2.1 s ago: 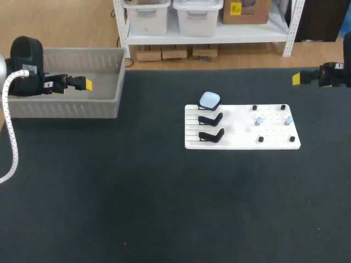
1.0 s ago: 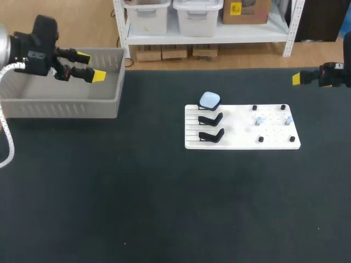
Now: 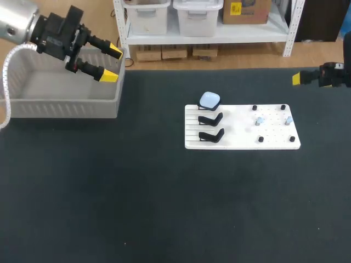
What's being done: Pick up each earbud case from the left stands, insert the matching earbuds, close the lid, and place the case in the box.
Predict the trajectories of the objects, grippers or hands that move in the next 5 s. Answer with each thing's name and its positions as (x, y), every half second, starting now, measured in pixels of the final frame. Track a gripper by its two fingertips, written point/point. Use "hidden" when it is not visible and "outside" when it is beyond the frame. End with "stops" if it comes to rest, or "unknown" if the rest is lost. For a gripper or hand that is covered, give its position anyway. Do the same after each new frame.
robot's left gripper: (121, 56)/(116, 77) (132, 64)/(130, 84) (151, 69)/(149, 89) (169, 77)/(166, 97) (180, 85)/(178, 105) (190, 89)/(189, 105) (196, 93)/(194, 108) (200, 96)/(199, 107) (203, 96)/(201, 106) (206, 96)/(204, 105) (206, 97)/(206, 104)

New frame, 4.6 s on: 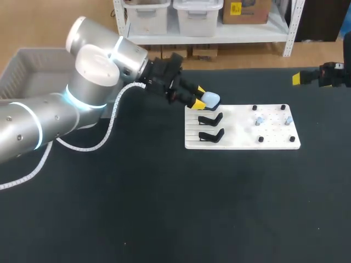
light blue earbud case: (210, 100) (210, 100) (210, 100) (210, 100) (211, 100) (207, 95) (202, 89) (198, 84) (200, 86) stops
robot's left gripper: (206, 97)/(205, 105) (207, 97)/(206, 103) (208, 98)/(207, 105) (208, 99)/(207, 106) (208, 99)/(208, 104) (204, 83)/(203, 89) (202, 77)/(201, 84) (196, 84)/(196, 90) (198, 85)/(198, 92) stops
robot's right gripper: (294, 82)/(319, 83) (294, 82)/(319, 83) (294, 82)/(319, 83) (294, 82)/(319, 83) (294, 82)/(319, 83) (294, 82)/(319, 83) (294, 82)/(319, 83) (294, 82)/(319, 83) (294, 82)/(319, 83) (294, 82)/(319, 83) (276, 86)/(300, 82)

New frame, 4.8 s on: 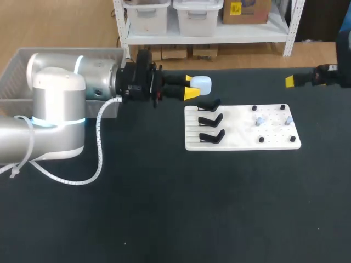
robot's left gripper: (199, 84)/(199, 90) (199, 85)/(199, 91) (200, 86)/(199, 92) (200, 86)/(199, 92) (200, 86)/(199, 92) (200, 86)/(199, 92) (200, 86)/(199, 92) (200, 86)/(199, 92) (200, 86)/(199, 92) (203, 88)/(202, 95) (204, 91)/(204, 98)
robot's right gripper: (288, 84)/(313, 83) (256, 90)/(280, 84) (232, 97)/(255, 89) (216, 97)/(239, 91) (206, 96)/(229, 90) (201, 93)/(224, 87) (201, 91)/(224, 86) (205, 80)/(229, 74) (241, 82)/(265, 66) (273, 92)/(301, 76) (283, 111)/(310, 95)

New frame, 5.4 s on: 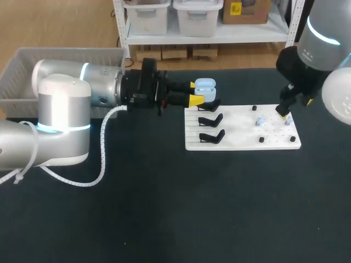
light blue earbud: (289, 120) (289, 120) (289, 120) (289, 120) (289, 120) (289, 120) (289, 120) (290, 119) (291, 112) (279, 105) (262, 102)
robot's right gripper: (283, 117)/(303, 104) (284, 120)/(300, 111) (284, 123)/(297, 117) (285, 122)/(296, 117) (285, 123)/(295, 118) (286, 123)/(294, 120) (287, 124)/(295, 120) (288, 123)/(295, 120) (289, 118)/(294, 115) (276, 104)/(282, 102) (255, 105)/(262, 104)

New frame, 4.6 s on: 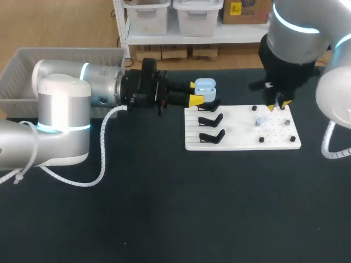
light blue earbud: (276, 104) (258, 101) (254, 96) (232, 90) (221, 87) (215, 85) (210, 82) (207, 82) (207, 84) stops
robot's right gripper: (272, 107)/(280, 106) (255, 105)/(262, 104) (251, 100)/(259, 98) (229, 91)/(237, 91) (220, 90)/(227, 90) (215, 89)/(222, 90) (210, 83)/(216, 84) (206, 82)/(213, 84) (207, 86)/(213, 87) stops

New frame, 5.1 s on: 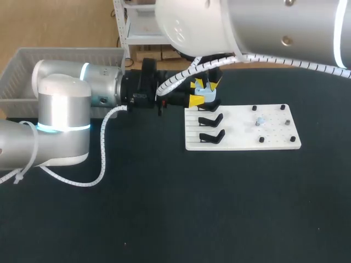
light blue earbud: (260, 121) (260, 121) (260, 121) (260, 121) (260, 121) (260, 121) (260, 121) (260, 121) (260, 118) (260, 116) (260, 113)
robot's right gripper: (208, 88)/(214, 89) (207, 88)/(215, 90) (198, 75)/(230, 82) (242, 82)/(261, 84) (255, 98)/(273, 101) (252, 117)/(269, 120) (255, 120)/(268, 123) (257, 123)/(269, 126) (257, 122)/(266, 124) (257, 123)/(264, 124) (258, 119)/(264, 120)

